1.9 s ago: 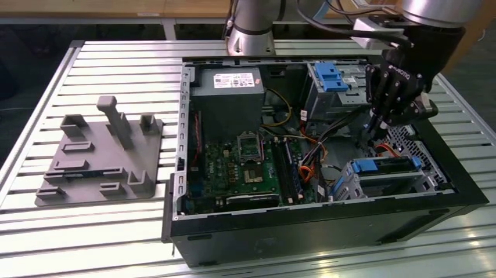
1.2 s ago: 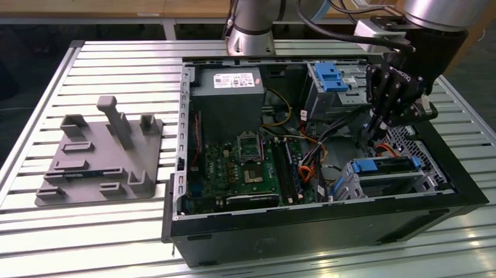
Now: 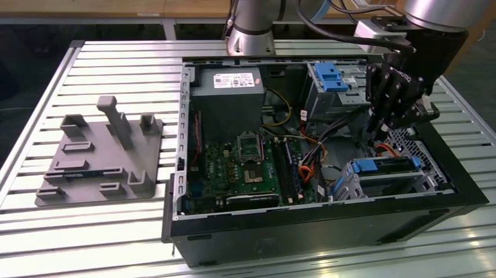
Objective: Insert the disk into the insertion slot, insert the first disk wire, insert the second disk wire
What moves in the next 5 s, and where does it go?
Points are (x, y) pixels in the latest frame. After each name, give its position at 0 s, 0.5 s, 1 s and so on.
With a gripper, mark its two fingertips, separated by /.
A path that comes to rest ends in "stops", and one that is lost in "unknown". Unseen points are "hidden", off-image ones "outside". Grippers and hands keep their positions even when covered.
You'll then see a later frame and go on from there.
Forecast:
gripper: (371, 131)/(376, 139) (371, 131)/(376, 139) (372, 133)/(375, 137) (373, 134)/(374, 136) (373, 134)/(374, 136) (373, 134)/(375, 136) (375, 134)/(376, 136) (375, 134)/(376, 136) (378, 136)/(380, 138) stops

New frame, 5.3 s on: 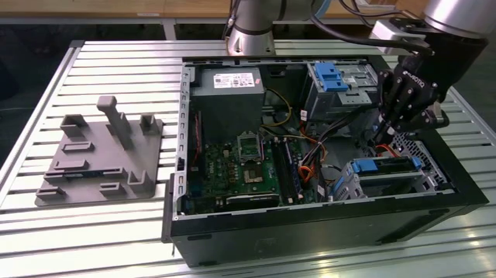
gripper: (380, 139)/(381, 141) (382, 140)/(383, 142) (384, 141)/(385, 143) (385, 144)/(386, 145) (388, 148)/(390, 150) stops

